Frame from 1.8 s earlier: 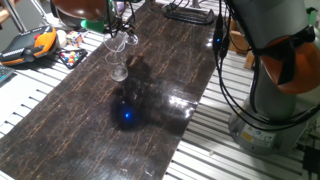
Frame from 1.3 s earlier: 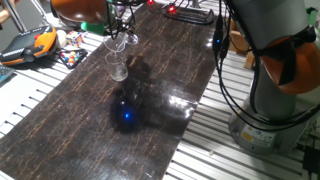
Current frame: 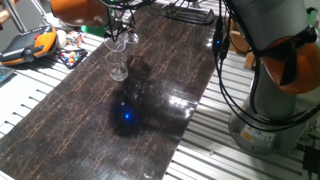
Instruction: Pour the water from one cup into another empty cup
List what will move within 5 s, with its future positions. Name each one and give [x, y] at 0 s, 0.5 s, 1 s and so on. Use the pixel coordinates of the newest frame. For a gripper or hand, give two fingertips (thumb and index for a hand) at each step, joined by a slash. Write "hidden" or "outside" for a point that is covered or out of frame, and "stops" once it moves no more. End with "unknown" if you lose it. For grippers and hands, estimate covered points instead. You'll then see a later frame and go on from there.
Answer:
clear plastic cup with handle: [118, 37] [118, 37] [117, 36] [115, 36] [114, 37] [114, 36] [115, 34] [114, 34] [110, 32] [105, 35] [104, 44]
gripper: [112, 26]/[129, 31] [113, 26]/[129, 31] [113, 26]/[129, 32] [112, 28]/[128, 33] [111, 32]/[126, 38] [111, 34]/[127, 39] [112, 31]/[128, 37] [112, 31]/[127, 37] [109, 31]/[124, 36] [102, 36]/[118, 41] [100, 44]/[116, 51]

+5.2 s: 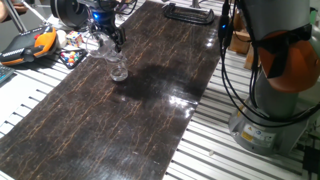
clear plastic cup with handle: [103, 48] [103, 48] [103, 48] [97, 55] [92, 64] [92, 74] [94, 78] [94, 79] [94, 79] [93, 81] [89, 89]
human hand: [24, 5]/[29, 8] [26, 3]/[31, 6] [26, 3]/[31, 6] [24, 6]/[29, 9] [23, 9]/[27, 12] [23, 12]/[28, 15] [24, 14]/[29, 18] [24, 15]/[29, 18] [28, 10]/[34, 13] [29, 8]/[35, 12] [28, 12]/[34, 15]
gripper: [101, 45]/[117, 51] [102, 45]/[117, 51] [102, 45]/[117, 51] [96, 54]/[111, 60] [91, 64]/[107, 71] [91, 71]/[107, 79] [92, 75]/[107, 82] [92, 76]/[107, 83] [92, 77]/[108, 83] [91, 79]/[106, 86] [86, 87]/[101, 94]

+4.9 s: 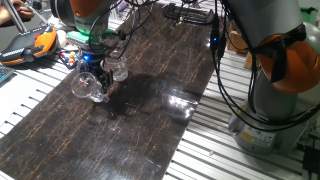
clear plastic cup with handle: [90, 88] [86, 93] [86, 94] [87, 96] [87, 96] [87, 98] [86, 100] [88, 99] [91, 94] [92, 91] [93, 90]
gripper: [88, 85]/[103, 92] [85, 90]/[100, 97] [85, 92]/[100, 100] [85, 93]/[99, 100] [85, 93]/[99, 100] [85, 93]/[100, 101] [85, 92]/[101, 100] [87, 93]/[101, 100] [90, 91]/[104, 97] [91, 86]/[106, 92] [91, 76]/[106, 81]

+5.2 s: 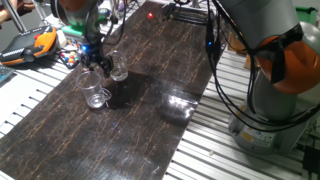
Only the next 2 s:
human hand: [28, 4]/[35, 7] [23, 1]/[30, 2] outside outside outside
gripper: [91, 72]/[106, 76] [94, 65]/[103, 66] [97, 57]/[97, 57] [101, 49]/[101, 49] [104, 46]/[104, 46]

